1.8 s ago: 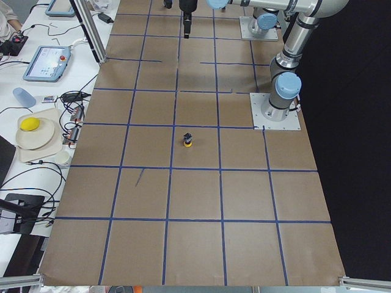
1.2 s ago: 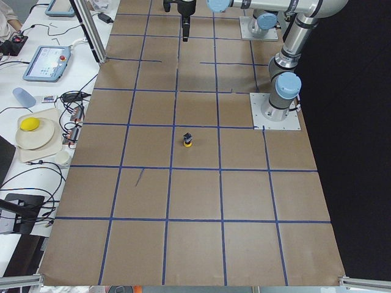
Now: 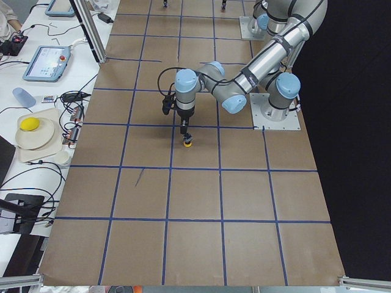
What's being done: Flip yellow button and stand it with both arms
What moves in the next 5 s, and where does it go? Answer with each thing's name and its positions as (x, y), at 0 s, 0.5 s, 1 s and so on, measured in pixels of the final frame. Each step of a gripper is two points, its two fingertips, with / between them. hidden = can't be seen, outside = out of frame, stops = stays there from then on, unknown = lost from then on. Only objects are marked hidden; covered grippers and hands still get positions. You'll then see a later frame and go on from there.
yellow push button with black body: (188, 140) (188, 140) (188, 140) hidden hidden hidden (187, 48) (189, 17) hidden hidden hidden
robot's left gripper: (185, 132)/(187, 117) (181, 140)/(191, 128) (185, 141)/(197, 131) (188, 140)/(194, 135) (183, 122)/(188, 117) (185, 81)/(188, 75) (187, 40)/(189, 34) (189, 14)/(191, 9) (191, 3)/outside outside outside

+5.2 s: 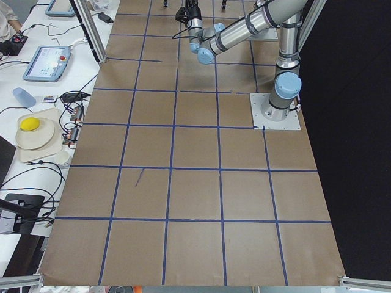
robot's left gripper: outside outside outside outside outside outside (177, 18)/(186, 4) (179, 47)/(184, 35) (186, 48)/(190, 36) (192, 44)/(194, 31) (195, 41)/(197, 29)

